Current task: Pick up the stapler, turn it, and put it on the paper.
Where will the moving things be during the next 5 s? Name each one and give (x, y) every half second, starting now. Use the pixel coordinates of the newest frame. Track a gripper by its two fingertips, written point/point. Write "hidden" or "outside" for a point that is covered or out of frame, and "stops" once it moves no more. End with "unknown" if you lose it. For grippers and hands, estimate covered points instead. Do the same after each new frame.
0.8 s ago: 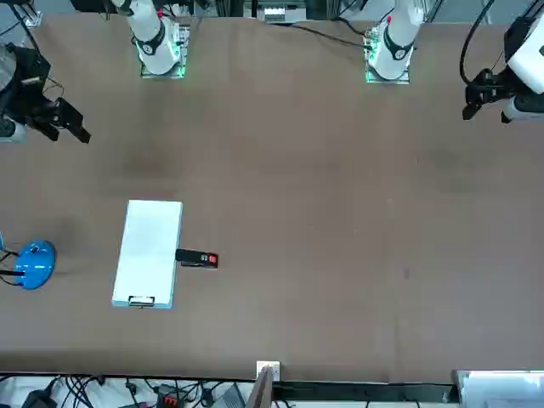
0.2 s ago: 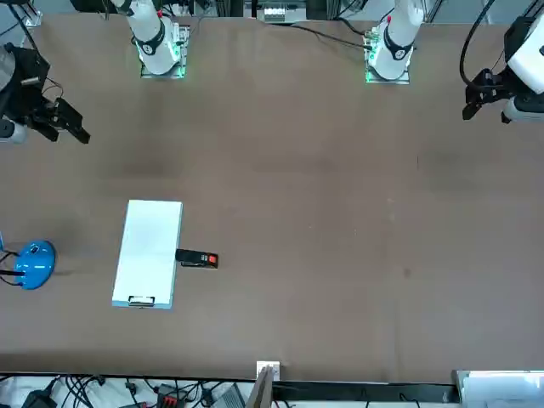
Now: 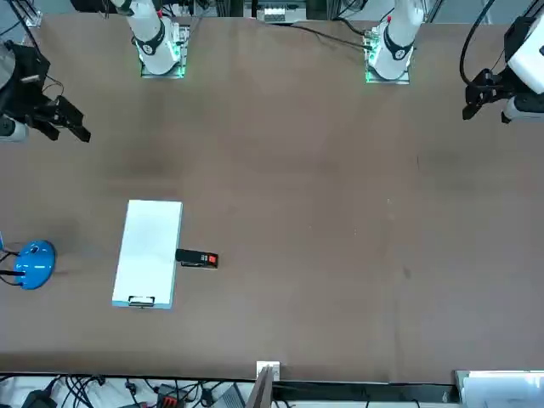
left gripper: (88, 140)/(56, 139) (107, 157)/(77, 151) (129, 177)/(102, 167) (160, 206)/(141, 193) (179, 235)/(172, 218) (178, 260)/(182, 239) (179, 270)/(187, 246) (181, 276)/(190, 250) (183, 279)/(192, 251) (185, 278)/(193, 252) (184, 271)/(188, 249)

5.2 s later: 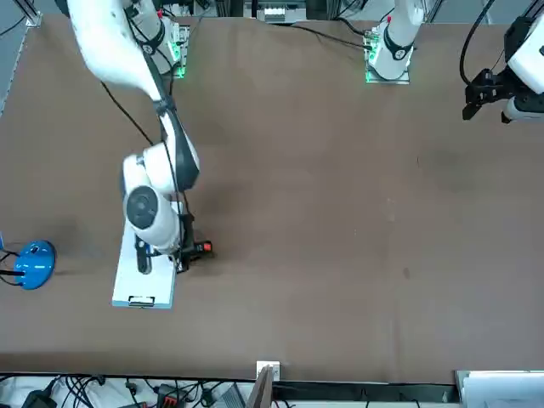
black stapler: (191, 250) (170, 232) (152, 227) (145, 234) (144, 239) stops
left gripper: (183, 268)/(184, 245) (164, 251)/(158, 233) (150, 242)/(144, 226) (143, 245)/(141, 230) (142, 249)/(141, 234) (143, 251)/(142, 237) (145, 251)/(143, 237) (146, 254)/(147, 232) (142, 249)/(142, 229) (121, 220)/(109, 210) (96, 183)/(68, 184)

